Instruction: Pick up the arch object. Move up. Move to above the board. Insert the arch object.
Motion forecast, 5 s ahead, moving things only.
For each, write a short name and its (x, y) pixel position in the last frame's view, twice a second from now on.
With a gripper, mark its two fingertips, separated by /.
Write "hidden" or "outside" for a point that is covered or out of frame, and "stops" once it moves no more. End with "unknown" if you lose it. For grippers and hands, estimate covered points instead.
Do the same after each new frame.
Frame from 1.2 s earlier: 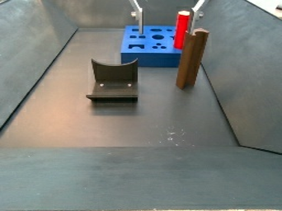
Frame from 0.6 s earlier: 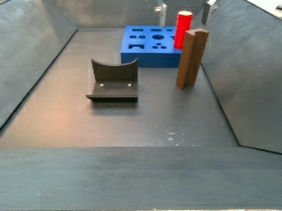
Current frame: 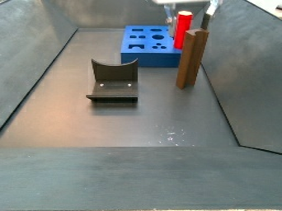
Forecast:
brown arch-shaped block: (192, 58) (191, 58) (189, 59) (189, 60) (190, 52) (193, 41) (193, 21) (187, 4) hidden hidden hidden
gripper: (173, 34)/(201, 30) (175, 46)/(202, 41) (185, 48)/(197, 45) (185, 49)/(197, 46) (183, 46)/(196, 44) (189, 25)/(202, 24) (195, 2)/(209, 3) outside outside outside outside

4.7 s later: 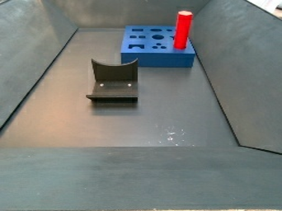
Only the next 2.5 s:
brown arch-shaped block: hidden hidden (137, 2) (138, 14) (135, 21) (131, 22)
gripper: outside outside outside (129, 4)/(143, 4) (128, 8)/(142, 7) (124, 7)/(137, 7)

